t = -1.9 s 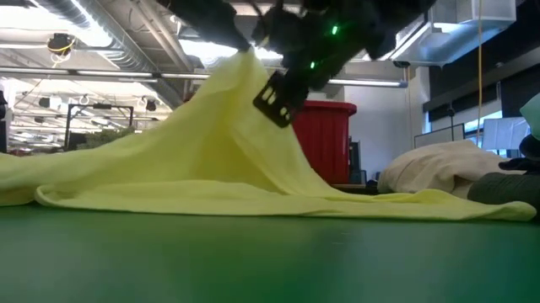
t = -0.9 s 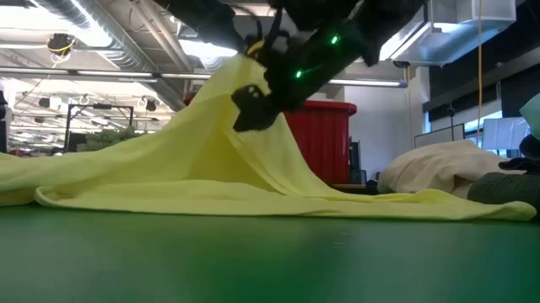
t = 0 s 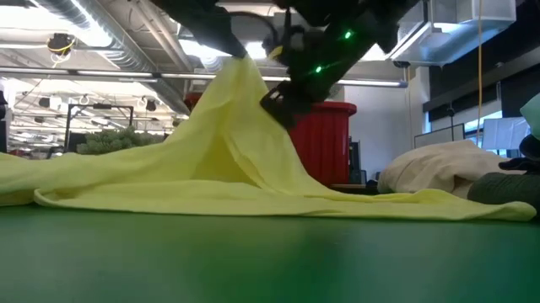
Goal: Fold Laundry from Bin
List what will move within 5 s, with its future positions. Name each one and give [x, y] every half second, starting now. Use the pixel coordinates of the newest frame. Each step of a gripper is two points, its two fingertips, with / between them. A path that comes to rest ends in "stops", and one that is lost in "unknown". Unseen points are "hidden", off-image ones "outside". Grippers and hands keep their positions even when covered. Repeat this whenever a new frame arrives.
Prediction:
yellow shirt: [231, 168] [232, 168] [232, 168] [232, 168] [234, 165] [249, 154] [260, 145] [267, 133] [273, 125] [272, 120] [280, 121]
left gripper: [242, 57]/[246, 53] [242, 57]/[246, 53] [244, 55]/[248, 51] [246, 53]/[250, 48] [248, 54]/[252, 49] [247, 51]/[252, 46] [250, 33]/[254, 29] [247, 13]/[251, 10] outside outside outside
right gripper: [261, 104]/[273, 120] [245, 104]/[255, 87] [231, 127]/[246, 116] [242, 136]/[253, 128] [258, 89]/[264, 85] [320, 55]/[325, 50] [344, 50]/[347, 44] [359, 41]/[362, 35] [375, 32]/[378, 26] [383, 22]/[385, 16] [403, 17]/[405, 11]

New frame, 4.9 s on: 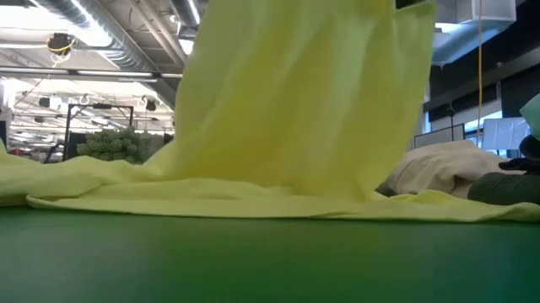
yellow shirt: [278, 120] [289, 129] [298, 139] [294, 160] [287, 183] [288, 186] [282, 192] [271, 196] [271, 197] [268, 198] [260, 198]
left gripper: outside outside [251, 10]/[260, 6] [227, 69]/[243, 66] [178, 150]/[198, 148] [127, 203]/[147, 195] [66, 208]/[92, 199] [38, 194]/[69, 187] [117, 164]/[142, 160] [186, 144]/[204, 142] [208, 162]/[221, 157]
right gripper: [397, 8]/[400, 3] [426, 51]/[425, 46] [448, 92]/[445, 86] [457, 126]/[454, 121] [470, 154]/[468, 150] [467, 148]/[485, 148] [441, 144]/[476, 146] [416, 155]/[446, 159] [410, 173]/[443, 175] [399, 186]/[431, 188] [365, 169]/[381, 174]

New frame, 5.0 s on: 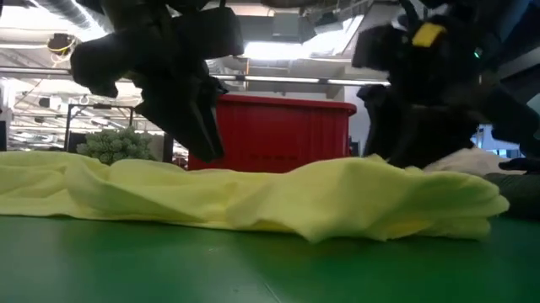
yellow shirt: [260, 198] [257, 201] [254, 202] [253, 202] [270, 204] [276, 205] [277, 205] [277, 205] [278, 202] [283, 195] [280, 194]
left gripper: [208, 162]/[221, 157] [201, 185]/[221, 182] [194, 193]/[212, 190] [192, 194]/[208, 190] [216, 189]/[236, 185] [287, 143]/[296, 138] [305, 139]/[311, 132] [306, 147]/[313, 140] [308, 150]/[316, 142] [314, 146]/[320, 138] [311, 146]/[321, 138]
right gripper: [365, 169]/[381, 174] [338, 148]/[355, 158] [390, 176]/[417, 183] [379, 188]/[403, 193] [359, 183]/[379, 188] [346, 176]/[362, 180] [348, 176]/[363, 180] [354, 178]/[369, 181] [350, 167]/[363, 170] [330, 137]/[339, 141] [319, 121]/[327, 125]

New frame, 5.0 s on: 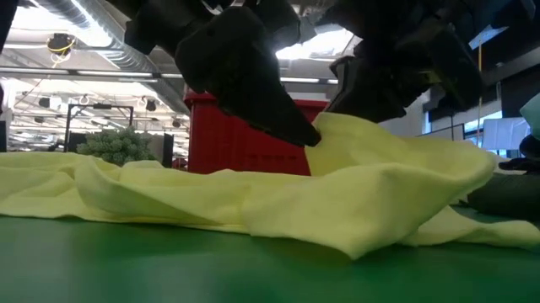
yellow shirt: [280, 194] [277, 193] [281, 193] [284, 193] [289, 189] [293, 184] [289, 186] [286, 189] [283, 189] [278, 189] [277, 189]
left gripper: [311, 146]/[321, 138] [312, 185]/[321, 180] [320, 179]/[327, 174] [328, 174]/[334, 168] [337, 156]/[343, 150] [348, 135]/[355, 130] [348, 135]/[354, 130] [342, 144]/[348, 138] [340, 143]/[347, 137] [340, 139]/[347, 133] [338, 137]/[344, 132]
right gripper: [319, 121]/[327, 125] [314, 117]/[322, 121] [341, 126]/[353, 133] [368, 135]/[384, 144] [401, 147]/[417, 154] [406, 151]/[420, 160] [394, 159]/[406, 168] [392, 159]/[403, 167] [392, 148]/[401, 155] [388, 140]/[397, 147] [386, 152]/[395, 158]

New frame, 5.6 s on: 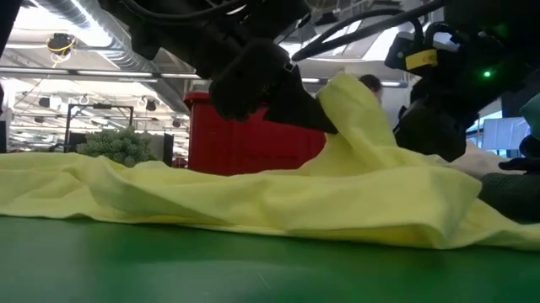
yellow shirt: [275, 189] [275, 189] [275, 189] [276, 187] [275, 188] [272, 189] [272, 189] [272, 190] [249, 194] [256, 194] [257, 194]
left gripper: [335, 134]/[340, 130] [334, 136]/[339, 131] [335, 136]/[340, 130] [334, 130]/[339, 126] [331, 133]/[336, 129] [327, 139]/[332, 134] [327, 140]/[332, 135] [328, 137]/[334, 131] [329, 138]/[335, 131] [281, 179]/[291, 175] [269, 187]/[279, 183]
right gripper: [384, 167]/[393, 172] [394, 147]/[401, 151] [385, 129]/[413, 155] [372, 137]/[389, 153] [370, 146]/[380, 154] [368, 140]/[375, 147] [366, 143]/[374, 149] [364, 146]/[375, 155] [380, 172]/[390, 177] [404, 180]/[415, 184] [412, 180]/[423, 183]

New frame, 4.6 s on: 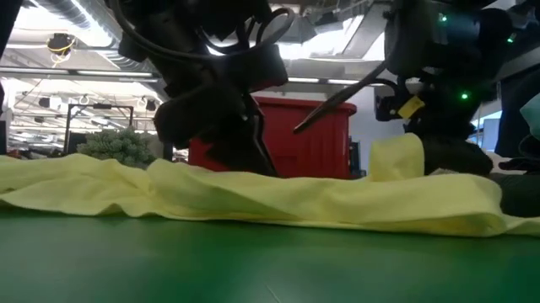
yellow shirt: [257, 194] [257, 194] [257, 194] [256, 194] [236, 194] [236, 194] [232, 194] stops
left gripper: [272, 187]/[282, 183] [268, 187]/[278, 183] [265, 187]/[274, 183] [237, 189]/[251, 186] [224, 192]/[240, 189] stops
right gripper: [408, 182]/[420, 185] [413, 180]/[423, 182] [418, 178]/[427, 179] [428, 183]/[438, 185] [416, 176]/[423, 174] [397, 181]/[408, 183] [398, 159]/[407, 162] [400, 137]/[406, 141] [407, 135]/[418, 140] [393, 154]/[428, 160] [410, 198]/[461, 226]

